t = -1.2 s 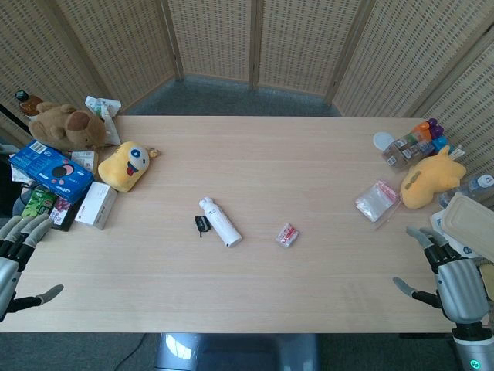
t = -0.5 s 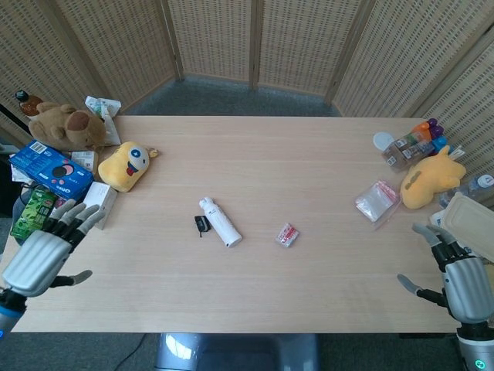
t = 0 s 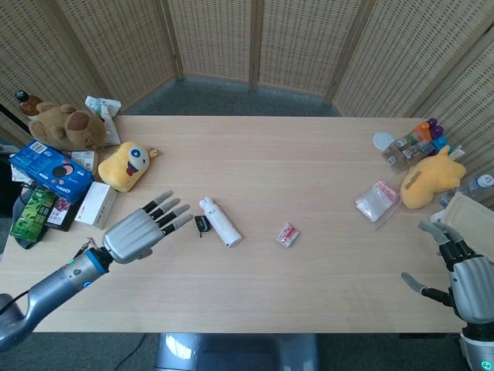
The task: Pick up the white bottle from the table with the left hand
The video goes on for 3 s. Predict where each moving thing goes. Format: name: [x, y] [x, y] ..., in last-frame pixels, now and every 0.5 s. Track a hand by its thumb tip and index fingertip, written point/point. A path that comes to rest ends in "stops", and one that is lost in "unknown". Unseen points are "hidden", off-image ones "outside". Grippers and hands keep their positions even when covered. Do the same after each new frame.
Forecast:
white bottle: [221, 223] [221, 223] [221, 223] [221, 223] [215, 230] [218, 214] [217, 196]
small black tape measure: [202, 224] hidden hidden [202, 224] hidden hidden [194, 245]
left robot hand: [151, 251]/[192, 216] [190, 238]/[221, 226] [208, 238]/[235, 219] [221, 240]/[249, 216] [229, 239]/[243, 229] [233, 221]/[244, 213] [234, 204]/[245, 196]
right robot hand: [402, 274]/[419, 224] [410, 271]/[429, 220] [411, 269]/[431, 219] [414, 268]/[434, 219] stops

